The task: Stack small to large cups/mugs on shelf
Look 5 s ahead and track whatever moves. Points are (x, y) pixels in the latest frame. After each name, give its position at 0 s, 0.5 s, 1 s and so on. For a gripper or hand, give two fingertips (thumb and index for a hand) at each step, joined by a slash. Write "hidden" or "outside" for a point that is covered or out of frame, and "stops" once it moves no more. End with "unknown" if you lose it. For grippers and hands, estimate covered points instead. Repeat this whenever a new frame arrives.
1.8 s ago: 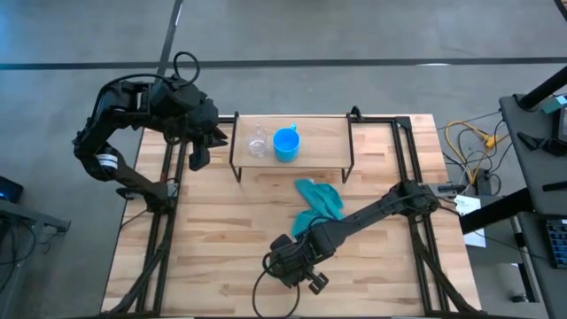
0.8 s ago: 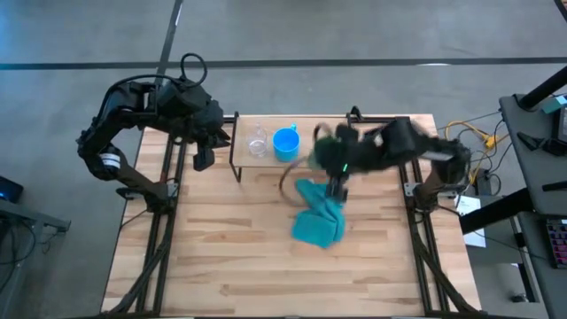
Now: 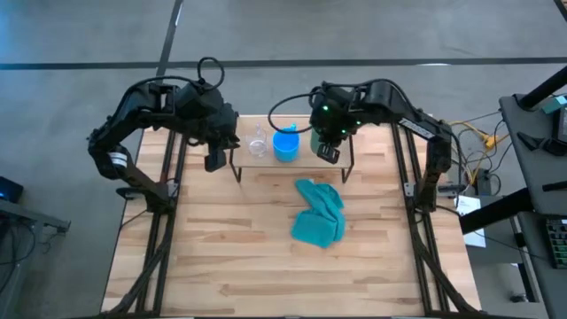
robot's left gripper: (239, 141)/(239, 144) (239, 141)/(239, 145) (239, 141)/(239, 145) (239, 141)/(239, 145) (239, 141)/(239, 145) (239, 141)/(239, 145) (237, 140)/(238, 144) (220, 136)/(220, 140) (179, 118)/(180, 122) (163, 128)/(164, 131) (167, 143)/(168, 145)
robot's right gripper: (320, 140)/(320, 140) (316, 144)/(316, 144) (315, 145)/(315, 145) (316, 144)/(317, 143) (316, 144)/(317, 140) (316, 144)/(318, 139) (315, 140)/(316, 136) (333, 135)/(335, 130) (367, 121)/(368, 118) (370, 126)/(371, 122) (349, 160)/(349, 157)

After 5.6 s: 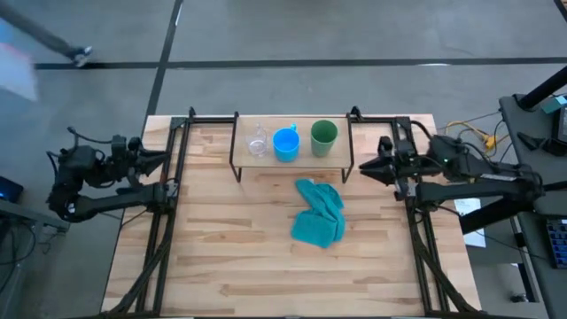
white board with pink edge: (11, 69) (75, 37) (151, 28) (245, 28) (340, 27) (395, 27) (441, 27) (487, 27) (476, 23) (457, 18) (449, 13)
hand on the left: outside (46, 11)/(42, 16) (153, 7)/(149, 12) (254, 5)/(249, 10) (355, 3)/(349, 7) outside outside outside outside outside outside
robot's left gripper: (172, 151)/(172, 154) (176, 151)/(176, 154) (183, 153)/(183, 155) (201, 166)/(201, 169) (217, 176)/(217, 179) (224, 180)/(224, 182) stops
robot's right gripper: (360, 171)/(359, 168) (378, 176)/(377, 173) (380, 181)/(378, 177) (372, 187)/(371, 184) (372, 188)/(371, 185) (372, 188)/(370, 185) (369, 190)/(368, 187) (363, 193)/(361, 190) (359, 192)/(358, 189) stops

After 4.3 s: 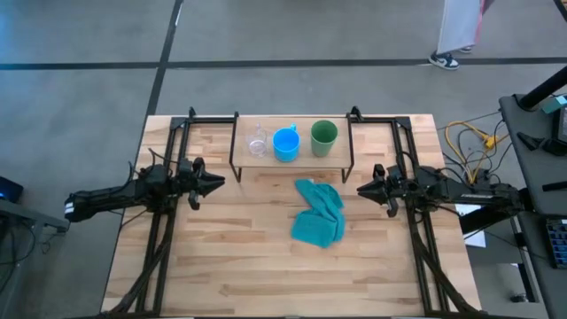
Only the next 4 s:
white board with pink edge: (461, 19) (452, 15) (447, 12) (344, 5) (271, 12) (191, 28) (114, 60) (50, 127) (21, 182)
hand on the right: outside outside outside outside outside outside (98, 19)/(92, 24) (44, 45)/(38, 51) outside

